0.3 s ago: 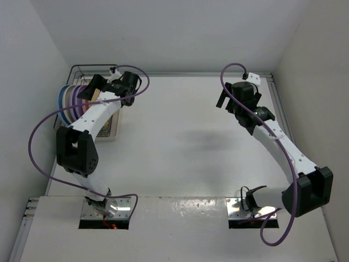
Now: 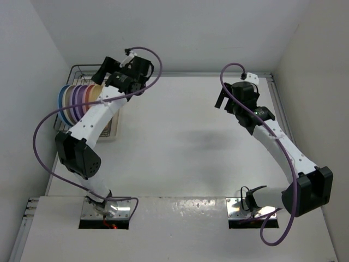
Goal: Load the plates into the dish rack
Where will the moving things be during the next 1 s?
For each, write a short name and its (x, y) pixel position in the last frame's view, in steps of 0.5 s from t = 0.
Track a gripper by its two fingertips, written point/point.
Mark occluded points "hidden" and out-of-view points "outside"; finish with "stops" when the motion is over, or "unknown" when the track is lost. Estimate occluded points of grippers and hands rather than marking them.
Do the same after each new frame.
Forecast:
robot's left gripper: (93, 79)/(112, 87) (122, 136)/(133, 151) (124, 144)/(137, 159)
robot's right gripper: (220, 100)/(240, 106) (222, 112)/(240, 118) (225, 127)/(244, 133)

